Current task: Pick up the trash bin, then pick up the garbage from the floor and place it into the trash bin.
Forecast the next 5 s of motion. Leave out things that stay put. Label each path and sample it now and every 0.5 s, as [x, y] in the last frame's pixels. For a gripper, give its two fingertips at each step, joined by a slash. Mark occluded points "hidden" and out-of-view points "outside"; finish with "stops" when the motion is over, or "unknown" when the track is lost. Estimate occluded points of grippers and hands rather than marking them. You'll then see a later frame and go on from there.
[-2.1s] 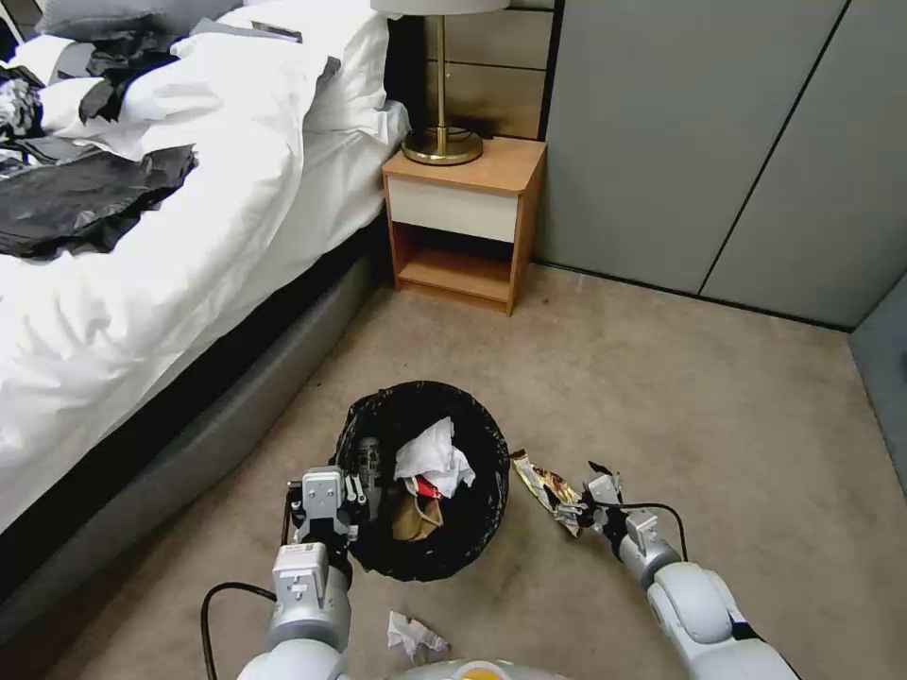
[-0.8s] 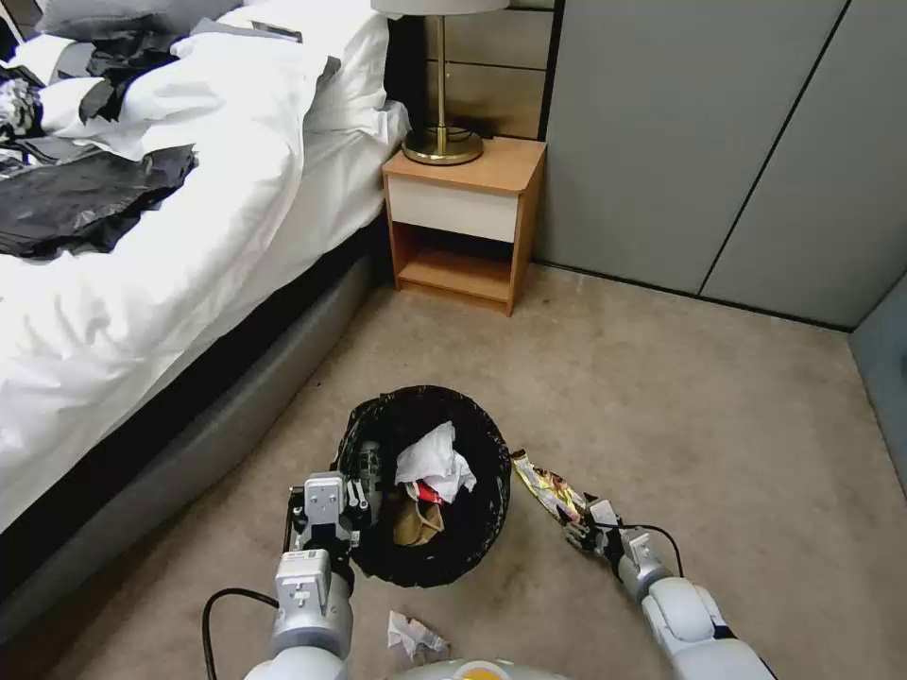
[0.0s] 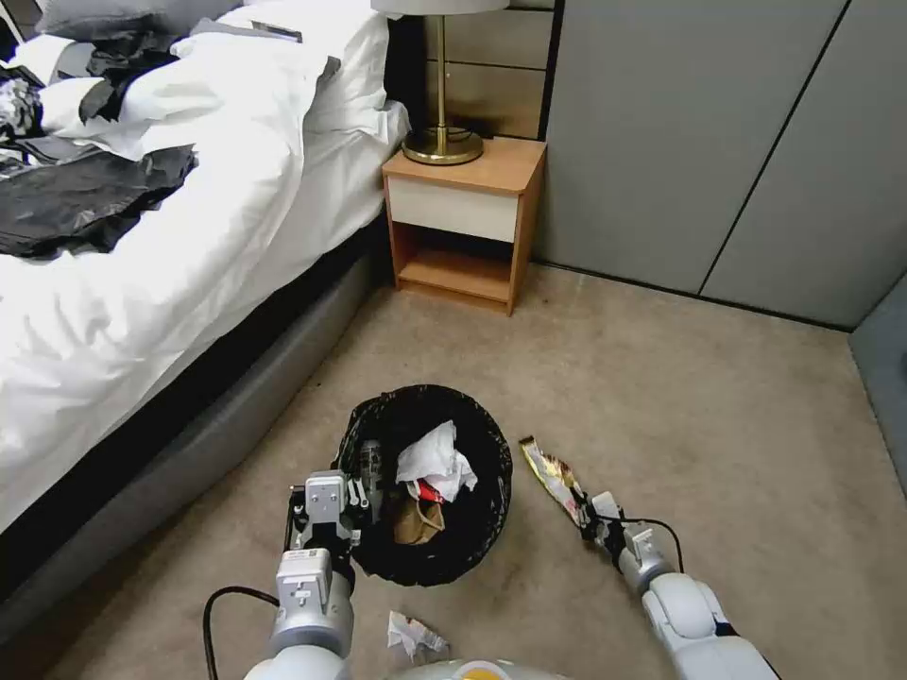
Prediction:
long gold and silver wrapper: [556, 482] [512, 363] [431, 398] [422, 428] [430, 457] [433, 469] stops
yellow and brown snack wrapper: hidden hidden hidden hidden hidden hidden hidden hidden hidden [497, 431] [543, 441]
small crumpled white wrapper: [417, 637] [417, 637] [417, 637] [417, 637] [417, 637] [417, 637] [417, 637] [417, 637] [421, 636] [448, 629] [478, 628]
robot's right gripper: [572, 492]/[572, 492] [539, 384]/[539, 384] [466, 394]/[465, 394] [465, 442]/[465, 442] [477, 439]/[458, 458] [492, 431]/[445, 483] [589, 308]/[503, 349] [672, 344]/[585, 356] [674, 353]/[593, 361] stops

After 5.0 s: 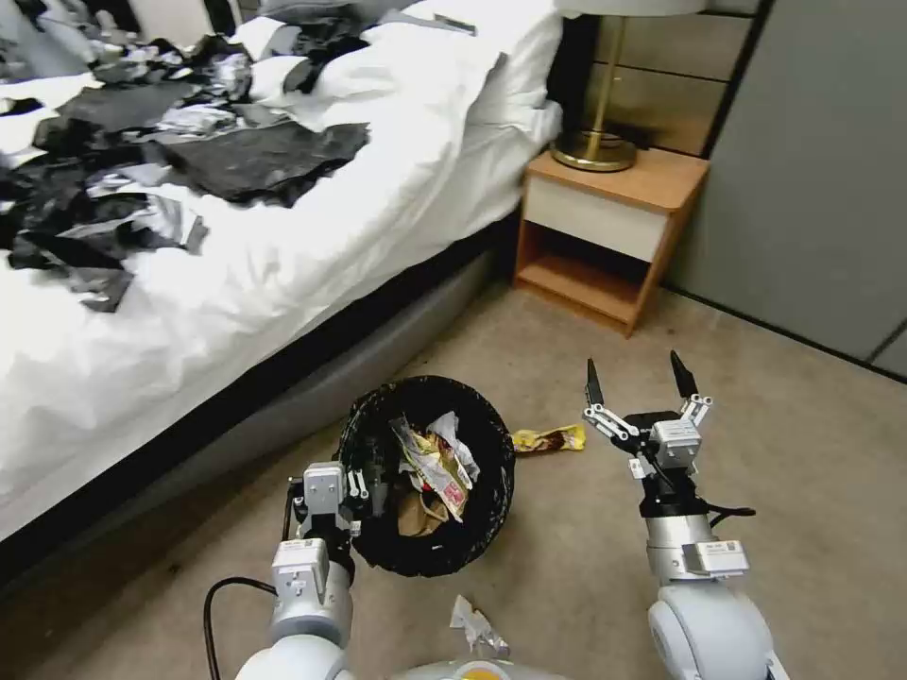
yellow and brown snack wrapper: [543, 441] [550, 442] [550, 442] [550, 442] [550, 442] [550, 442] [552, 460] [562, 520] [566, 535] stops
robot's right gripper: [671, 355]/[591, 363] [671, 353]/[592, 361] [671, 354]/[591, 362] [676, 349]/[594, 357] [674, 345]/[592, 355] [676, 341]/[594, 351] [674, 343]/[593, 353] [672, 343]/[590, 355] [669, 341]/[586, 357] [639, 356]/[567, 385] [575, 445]/[545, 501]

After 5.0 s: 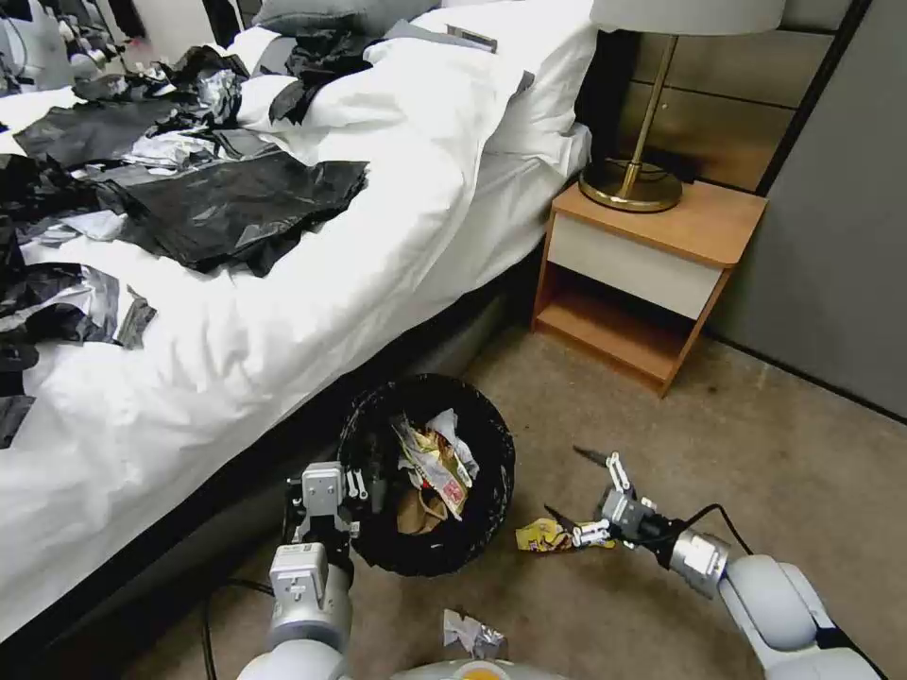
black lined trash bin: [427, 475] [427, 479] [426, 483] [426, 484] [427, 483] [429, 481] [431, 481] [434, 483] [439, 490] [442, 490] [439, 483]
long gold and silver wrapper: [432, 465] [432, 470] [432, 475] [431, 476] [433, 474] [435, 473] [437, 472] [439, 475] stops
yellow and brown snack wrapper: [567, 535] [567, 535] [566, 536] [564, 537] [563, 533] [563, 528] [559, 506] [540, 417] [506, 337] [435, 417] [439, 454]
robot's left gripper: [345, 441]/[346, 441] [345, 444]/[346, 444] [346, 448]/[348, 448] [345, 450]/[347, 450] [346, 448]/[348, 448] [349, 448]/[350, 448] [349, 445]/[351, 445] [352, 448]/[354, 447] [361, 454]/[362, 454] [362, 454]/[364, 454] [358, 447]/[359, 447]
robot's right gripper: [575, 445]/[545, 501] [581, 492]/[565, 546] [578, 484]/[557, 531] [569, 501]/[548, 547] [566, 527]/[548, 567] [568, 533]/[558, 552] [558, 526]/[558, 526] [531, 426]/[531, 426] [487, 349]/[487, 349] [426, 426]/[426, 426] [437, 445]/[424, 458]

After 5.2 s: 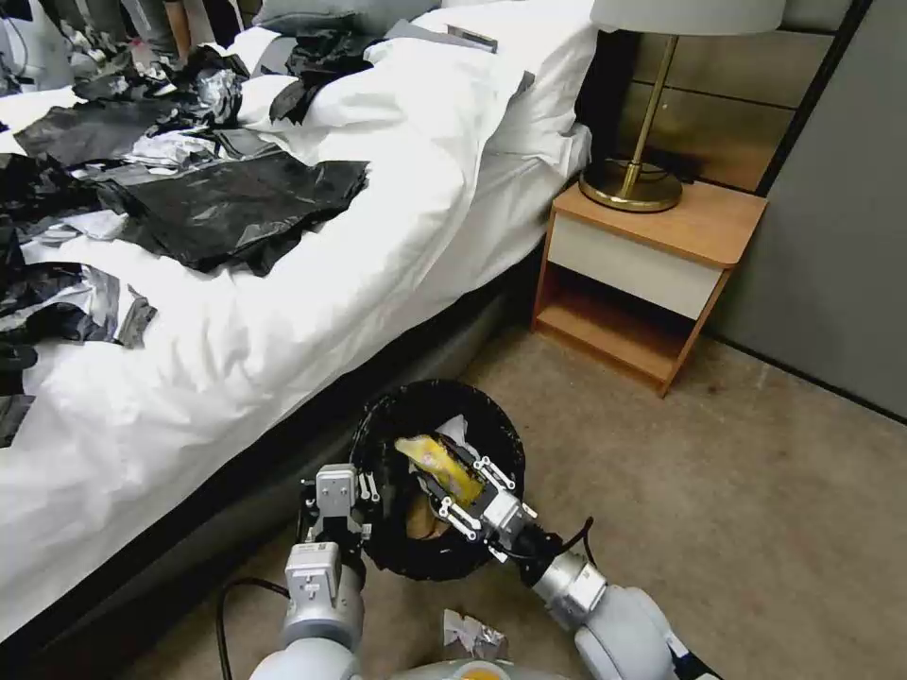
black lined trash bin: [438, 480] [435, 477] [434, 486] [431, 485] [429, 482] [429, 480] [429, 479] [429, 479] [423, 472] [414, 464] [408, 457]
long gold and silver wrapper: [442, 475] [437, 466] [439, 476] [437, 475] [435, 471] [435, 469] [435, 468] [435, 467] [429, 461] [421, 454] [416, 447]
yellow and brown snack wrapper: [441, 469] [428, 500] [424, 530] [420, 529] [419, 526] [419, 526] [419, 525] [419, 524] [413, 517] [406, 509] [401, 502]
small crumpled white wrapper: [473, 635] [473, 635] [473, 635] [473, 635] [473, 635] [473, 635] [472, 621] [469, 566] [468, 553] stops
robot's left gripper: [357, 445]/[358, 445] [354, 443]/[356, 443] [361, 455]/[361, 455] [353, 453]/[354, 453] [348, 448]/[349, 448] [348, 447]/[349, 447] [348, 447]/[349, 446] [348, 446]/[349, 446] [346, 443]/[347, 443] [336, 436]/[337, 436] [324, 427]/[325, 427]
robot's right gripper: [442, 443]/[420, 468] [458, 430]/[409, 487] [499, 348]/[437, 402] [629, 300]/[536, 335] [662, 344]/[576, 362] [661, 342]/[577, 356] [654, 344]/[572, 359] [656, 345]/[573, 359] [660, 340]/[575, 355] [652, 344]/[570, 361] [579, 421]/[527, 455]

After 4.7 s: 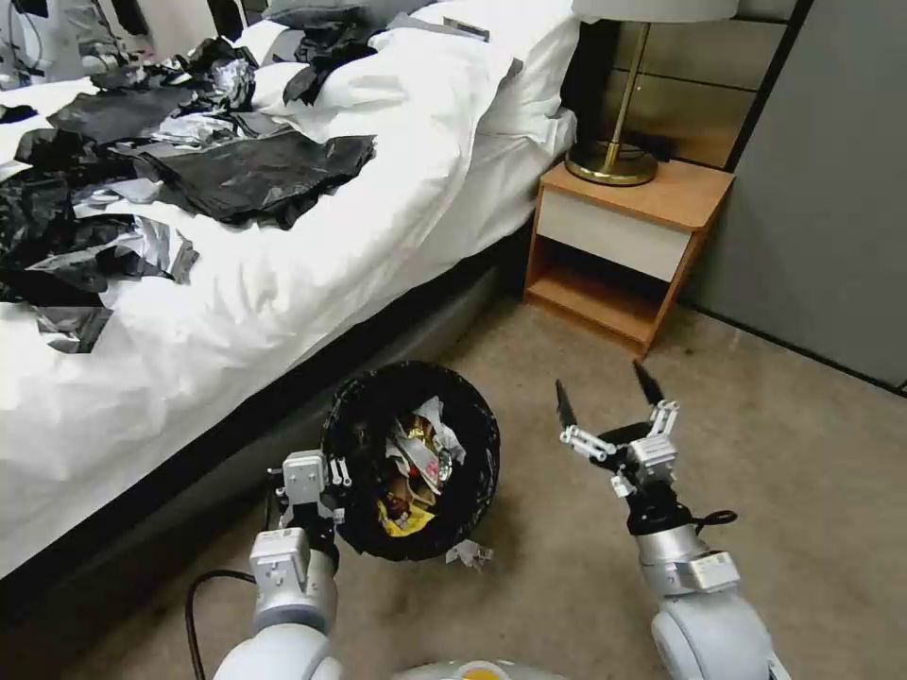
small crumpled white wrapper: [468, 551] [468, 551] [468, 551] [468, 551] [475, 554] [483, 572] [482, 554] [485, 539] [513, 500] [542, 411] [536, 337]
robot's right gripper: [626, 370]/[554, 392] [553, 460]/[512, 501] [495, 497]/[470, 549] [466, 520]/[447, 577] [462, 537]/[444, 593] [479, 552]/[462, 603] [490, 547]/[482, 571] [490, 553]/[490, 553] [503, 519]/[503, 520] [542, 431]/[542, 431] [491, 330]/[491, 330]

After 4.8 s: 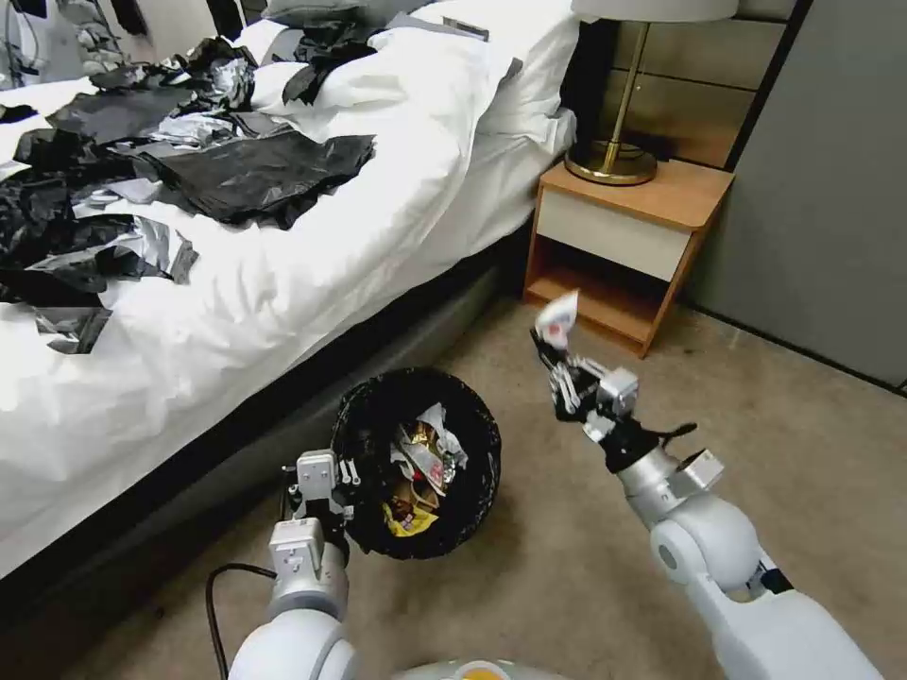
black lined trash bin: [417, 463] [420, 465] [424, 467] [428, 469] [420, 468] [412, 468] [408, 474] [413, 489] [415, 499] stops
long gold and silver wrapper: [424, 456] [427, 458] [430, 460] [434, 462] [427, 461] [419, 460] [417, 465] [420, 481] [422, 491] stops
yellow and brown snack wrapper: [408, 507] [411, 509] [414, 511] [417, 513] [408, 512] [400, 512] [397, 518] [400, 535] [402, 547] stops
small crumpled white wrapper: [556, 320] [506, 363] [456, 406] [407, 449] [402, 452] [398, 455] [397, 463] [400, 479] [402, 489] stops
robot's left gripper: [337, 435]/[338, 434] [348, 442]/[349, 442] [348, 440]/[349, 440] [348, 438]/[349, 438] [347, 440]/[348, 440] [336, 443]/[337, 443] [325, 439]/[327, 439] [332, 452]/[333, 452] [335, 468]/[336, 468] stops
robot's right gripper: [535, 334]/[535, 334] [429, 408]/[429, 409] [416, 435]/[415, 436] [438, 423]/[409, 449] [458, 403]/[405, 457] [564, 330]/[485, 359] [631, 372]/[551, 381] [650, 356]/[570, 363] [644, 360]/[567, 363] [646, 357]/[568, 359] [642, 362]/[563, 368]

